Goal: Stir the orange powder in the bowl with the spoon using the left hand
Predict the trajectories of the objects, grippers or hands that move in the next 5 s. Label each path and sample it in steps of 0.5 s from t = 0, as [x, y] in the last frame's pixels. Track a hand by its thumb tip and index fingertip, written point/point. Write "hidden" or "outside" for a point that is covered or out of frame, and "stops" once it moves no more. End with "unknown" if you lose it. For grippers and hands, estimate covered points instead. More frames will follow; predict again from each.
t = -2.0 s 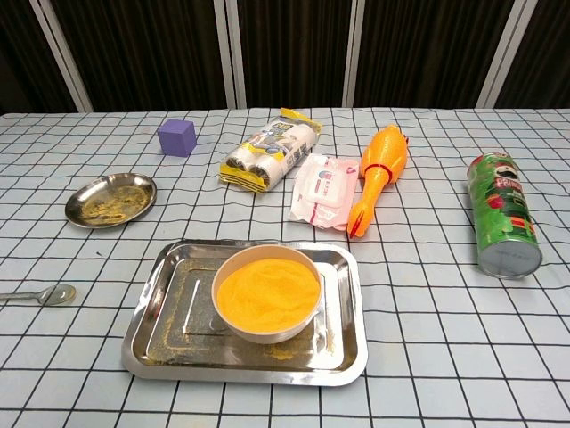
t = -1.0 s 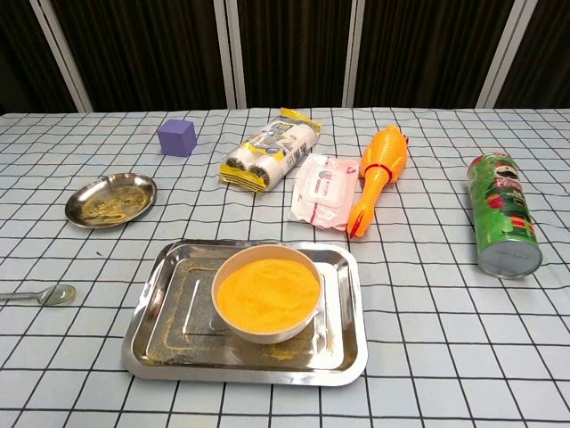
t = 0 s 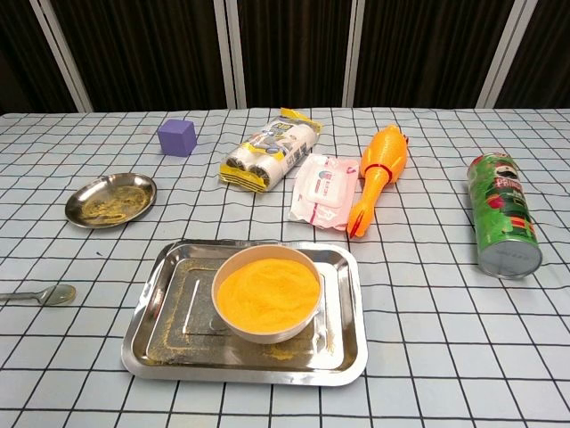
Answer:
metal spoon: [37, 295] [37, 295] [38, 295] [41, 287] [47, 270] [115, 231] [216, 251] [250, 273] [254, 277] stops
left robot hand: outside [0, 305]/[5, 287] [4, 301]/[12, 289] [11, 293]/[17, 282] [22, 273]/[27, 262] [92, 232]/[97, 221] [186, 249]/[192, 237] [216, 270]/[228, 242] [195, 267]/[207, 235] [201, 268]/[211, 242] [213, 265]/[218, 248]

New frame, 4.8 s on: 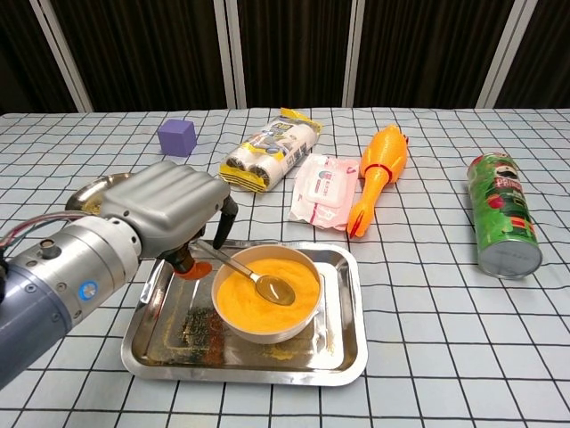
metal spoon: [254, 277] [254, 277] [255, 274] [249, 261] [228, 258] [226, 276] [236, 280] [247, 271] [255, 263] [248, 268] [220, 288]
left robot hand: [210, 267]/[216, 247] [217, 263]/[221, 249] [221, 260]/[223, 251] [215, 245]/[217, 240] [196, 233]/[199, 228] [193, 245]/[196, 241] [204, 250]/[208, 246] [214, 242]/[218, 237] [220, 235]/[224, 229] [208, 240]/[212, 235] [179, 258]/[184, 253]

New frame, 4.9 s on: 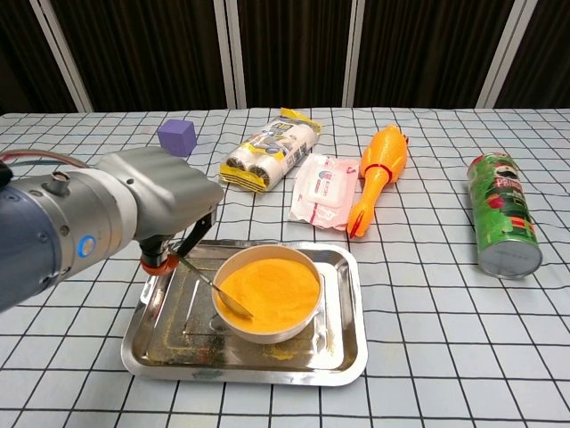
metal spoon: [216, 289] [234, 284] [246, 265] [247, 249] [249, 249] [253, 254] [250, 269] [250, 264] [251, 246] [255, 255] [250, 271]
left robot hand: [175, 259]/[181, 254] [195, 255]/[199, 250] [206, 239]/[210, 234] [207, 226]/[211, 221] [210, 227]/[213, 221] [213, 235]/[217, 228] [209, 249]/[213, 243] [211, 242]/[214, 236] [213, 228]/[217, 221] [216, 239]/[220, 232] [211, 249]/[216, 242]

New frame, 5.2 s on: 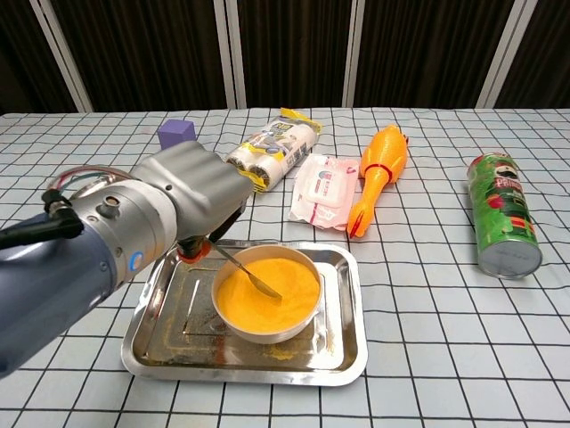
metal spoon: [246, 271] [238, 274] [235, 285] [240, 268] [251, 253] [255, 257] [253, 272] [256, 260] [236, 251] [224, 250] [173, 203]
left robot hand: [208, 246]/[212, 240] [199, 249]/[203, 244] [196, 259]/[201, 252] [202, 243]/[207, 236] [213, 230]/[217, 223] [215, 236]/[219, 228] [214, 250]/[218, 243] [218, 240]/[222, 232] [196, 227]/[199, 221] [186, 223]/[191, 217] [139, 184]/[142, 179]

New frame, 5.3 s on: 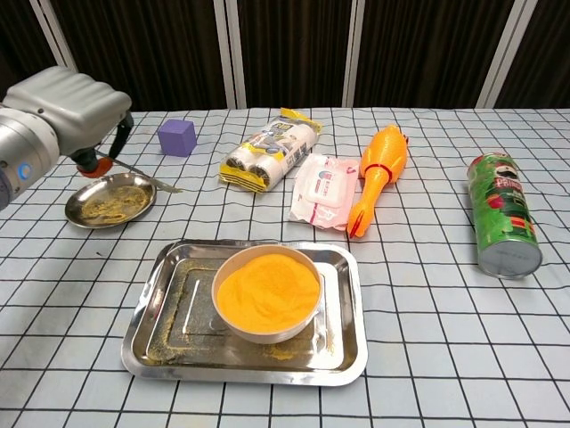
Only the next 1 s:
metal spoon: [142, 175] [93, 176] [89, 195]
left robot hand: [110, 161]/[112, 157] [61, 167]/[62, 162] [63, 191]/[66, 169]

